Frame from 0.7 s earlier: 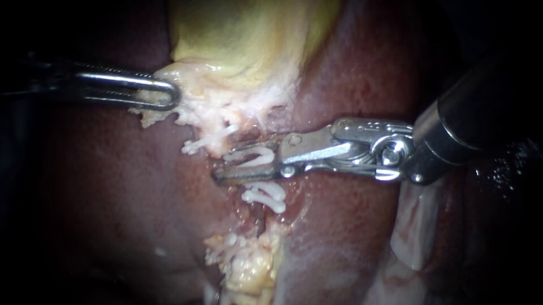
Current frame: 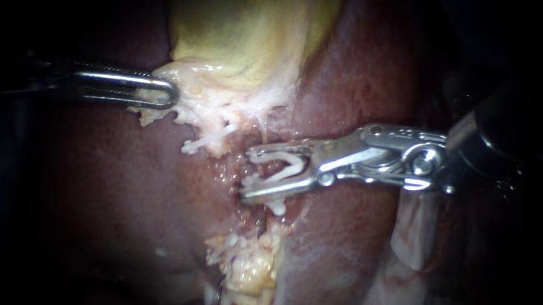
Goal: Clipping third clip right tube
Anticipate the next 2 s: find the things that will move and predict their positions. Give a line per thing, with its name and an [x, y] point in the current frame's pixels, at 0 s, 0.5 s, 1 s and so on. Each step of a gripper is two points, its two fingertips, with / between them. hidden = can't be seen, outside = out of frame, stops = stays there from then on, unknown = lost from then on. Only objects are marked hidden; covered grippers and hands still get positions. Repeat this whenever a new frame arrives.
white surgical clip: [278, 168] [302, 149] [281, 142] [266, 148] [264, 153]
right gripper: [248, 153]/[239, 197] [272, 135]/[266, 175] [254, 132]/[247, 165] [237, 139]/[231, 171] [232, 147]/[225, 179]

